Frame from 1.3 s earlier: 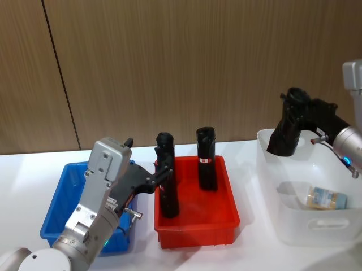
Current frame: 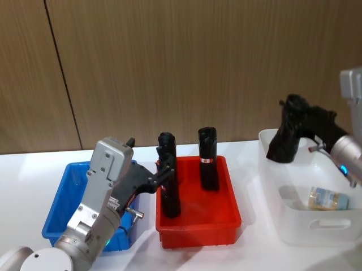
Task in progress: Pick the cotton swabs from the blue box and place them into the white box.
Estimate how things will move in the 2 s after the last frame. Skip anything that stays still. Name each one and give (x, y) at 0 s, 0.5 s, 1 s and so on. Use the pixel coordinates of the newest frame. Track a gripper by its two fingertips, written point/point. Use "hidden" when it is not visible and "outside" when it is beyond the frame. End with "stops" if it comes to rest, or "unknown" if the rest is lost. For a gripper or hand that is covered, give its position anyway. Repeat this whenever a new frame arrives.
black garbage bag roll: (288, 129) (290, 142) (297, 146) (287, 169) (286, 180)
robot's right gripper: (285, 109)/(297, 105) (286, 124)/(298, 120) (297, 120)/(310, 117) (292, 121)/(322, 113) (288, 123)/(323, 114)

